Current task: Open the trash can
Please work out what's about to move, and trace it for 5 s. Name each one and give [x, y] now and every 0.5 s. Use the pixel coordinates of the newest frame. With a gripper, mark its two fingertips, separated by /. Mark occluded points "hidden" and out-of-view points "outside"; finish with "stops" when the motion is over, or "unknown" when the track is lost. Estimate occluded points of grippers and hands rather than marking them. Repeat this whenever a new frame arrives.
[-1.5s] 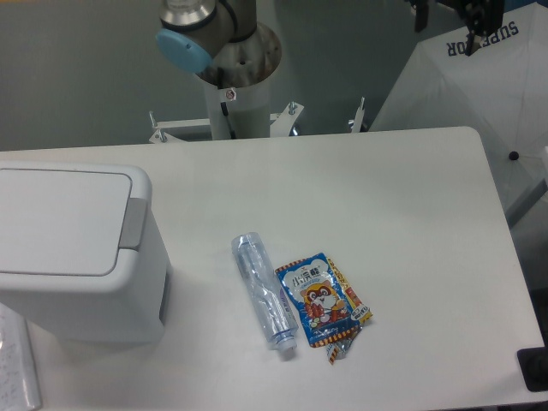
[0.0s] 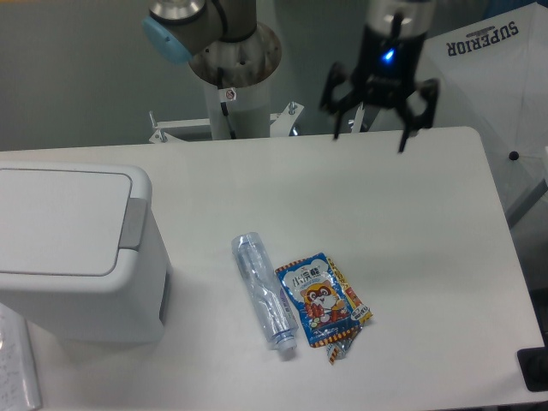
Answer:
gripper: [396, 153]/[336, 142] [323, 188]/[260, 184] [269, 207]/[204, 204] [227, 231]/[161, 226] [213, 235]/[147, 229] [207, 236]/[142, 230] stops

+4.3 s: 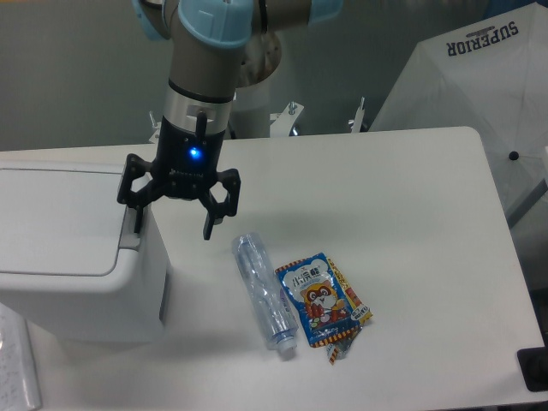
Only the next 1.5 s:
white trash can lid: [58, 221] [58, 221] [49, 212] hidden

